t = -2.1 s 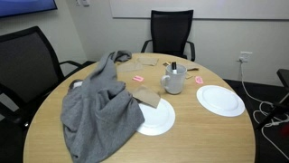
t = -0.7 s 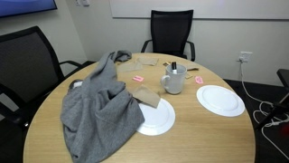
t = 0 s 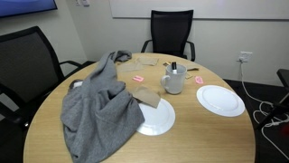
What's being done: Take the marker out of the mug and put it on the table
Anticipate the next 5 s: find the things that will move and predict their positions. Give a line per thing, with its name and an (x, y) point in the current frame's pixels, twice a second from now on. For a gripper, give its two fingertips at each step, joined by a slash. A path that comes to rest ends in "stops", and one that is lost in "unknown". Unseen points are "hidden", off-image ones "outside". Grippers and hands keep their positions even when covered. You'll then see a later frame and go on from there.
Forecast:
gripper: outside outside outside (196, 16)/(172, 17) (196, 34)/(173, 36) (196, 39)/(174, 41) (195, 41)/(174, 43) (197, 45)/(176, 48) (197, 52)/(177, 55) (189, 57)/(172, 60) (182, 60)/(168, 61)

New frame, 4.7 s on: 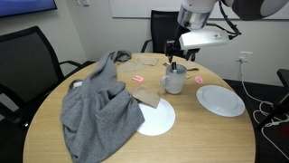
white marker with black cap: (175, 76) (175, 76) (174, 76) (173, 76) (174, 67) (178, 57) (184, 54) (197, 58) (212, 63) (213, 73) (213, 84)
gripper: (185, 59)/(170, 61) (179, 60)/(167, 62) (174, 63)/(169, 64) (173, 63)/(169, 64) (174, 52)/(170, 52) (179, 41)/(174, 43) (181, 30)/(176, 31) (191, 37)/(187, 39) (201, 44)/(199, 47) (198, 55)/(198, 59) (197, 71)/(197, 75)

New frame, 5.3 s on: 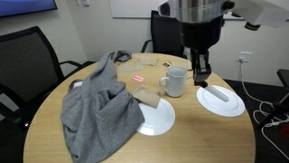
white marker with black cap: (214, 91) (210, 107) (202, 120) (194, 126) (185, 133) (185, 137) stops
gripper: (196, 78)/(197, 83) (193, 98)/(195, 104) (184, 114)/(187, 121) (174, 124)/(177, 130) (169, 130)/(172, 135) (167, 131)/(173, 143) (160, 121)/(172, 147) (155, 105)/(165, 130) (157, 90)/(167, 114) (159, 79)/(167, 103) (162, 64)/(169, 87)

